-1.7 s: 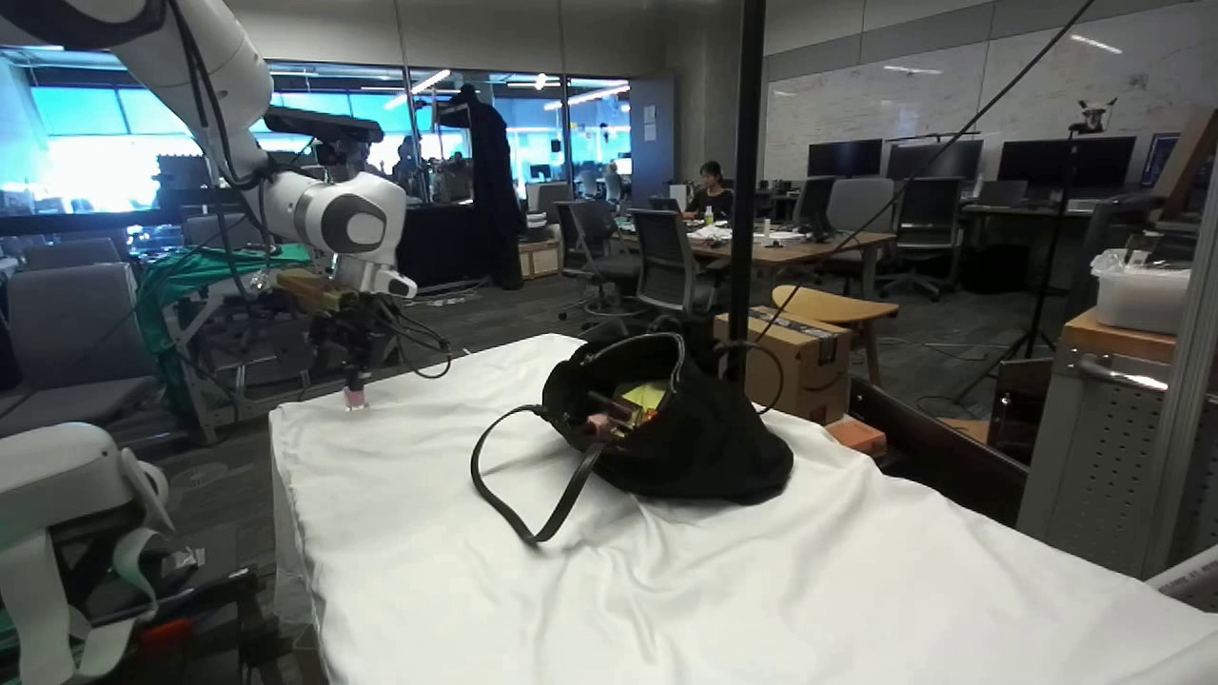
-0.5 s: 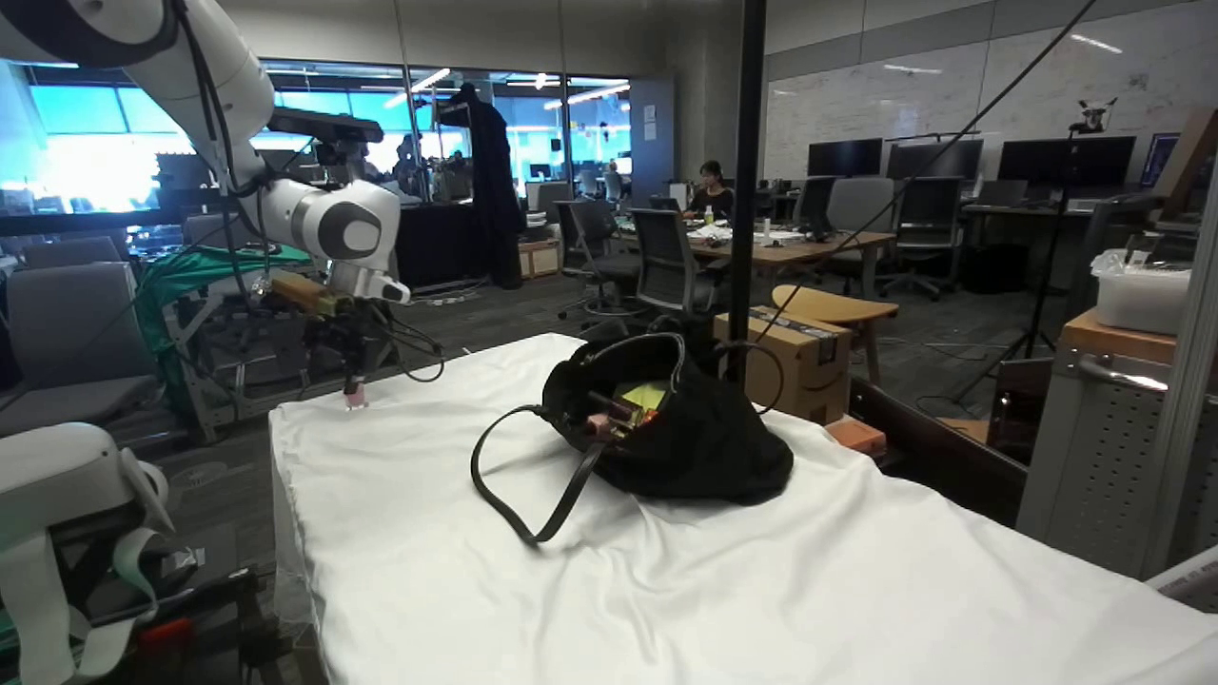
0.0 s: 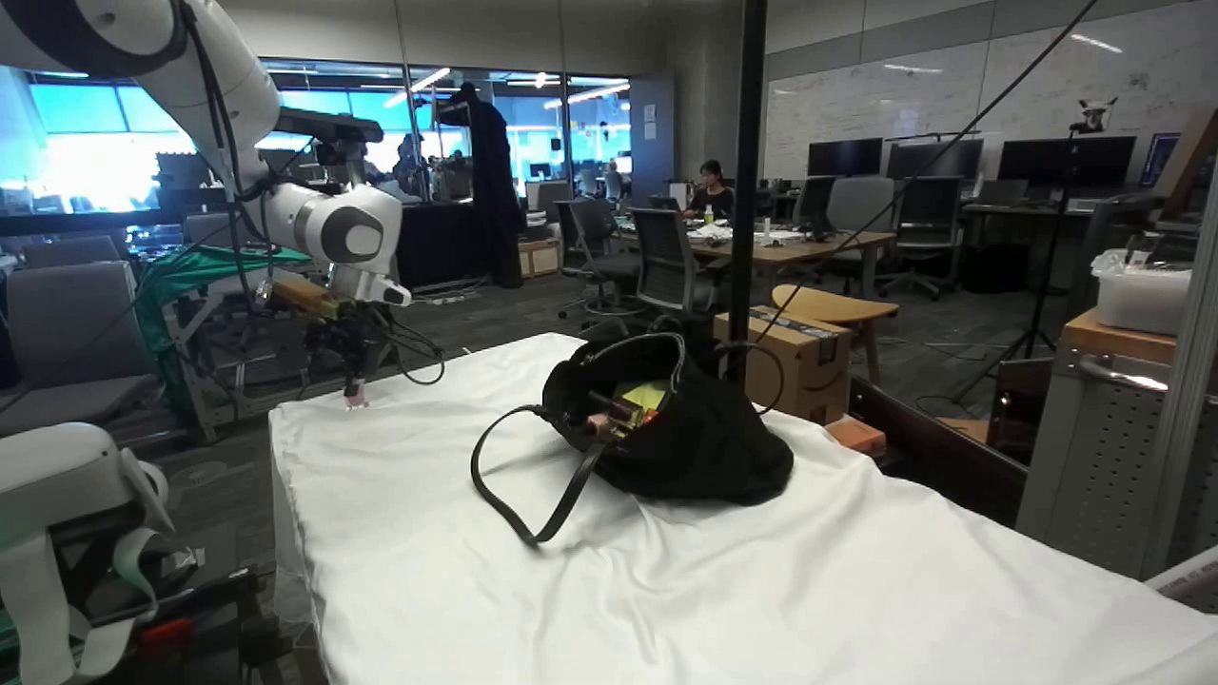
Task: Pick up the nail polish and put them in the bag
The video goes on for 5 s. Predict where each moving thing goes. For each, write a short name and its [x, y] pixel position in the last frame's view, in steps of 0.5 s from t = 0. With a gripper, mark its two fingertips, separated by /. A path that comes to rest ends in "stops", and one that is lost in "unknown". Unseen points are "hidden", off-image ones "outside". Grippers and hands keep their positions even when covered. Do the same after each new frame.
gripper: [351, 394]/[316, 377] [354, 394]/[319, 377] [358, 395]/[322, 378] [360, 399]/[324, 382] [365, 403]/[328, 388] [368, 404]/[331, 388] [368, 404]/[331, 388] [367, 403]/[330, 388] [368, 403]/[330, 388] [360, 406]/[337, 397] [356, 405]/[340, 400]

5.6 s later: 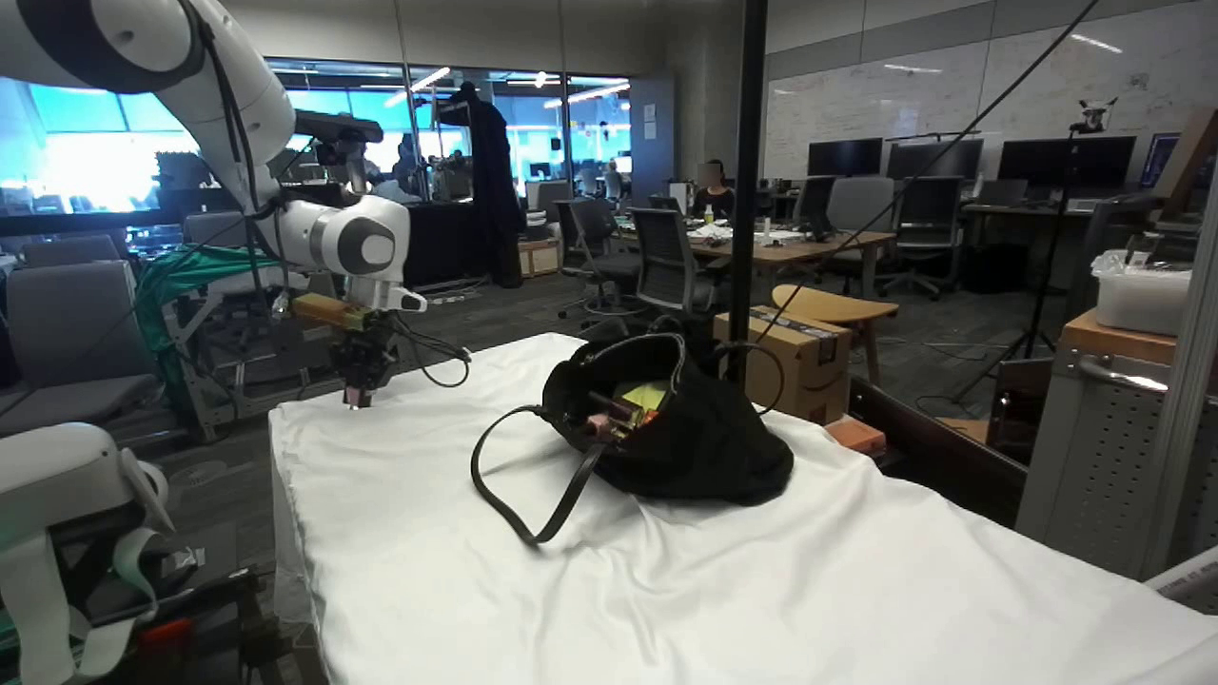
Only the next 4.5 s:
pink nail polish bottle: [356, 392] [384, 389] [425, 375] [472, 351] [529, 336] [569, 354] [603, 384] [637, 413] stops
gripper: [366, 406]/[350, 400] [393, 406]/[376, 400] [433, 392]/[417, 386] [482, 365]/[466, 361] [541, 351]/[523, 349] [595, 345]/[578, 343] [630, 358]/[615, 356] [643, 359]/[614, 353] [582, 330]/[545, 329] [492, 279]/[455, 283]

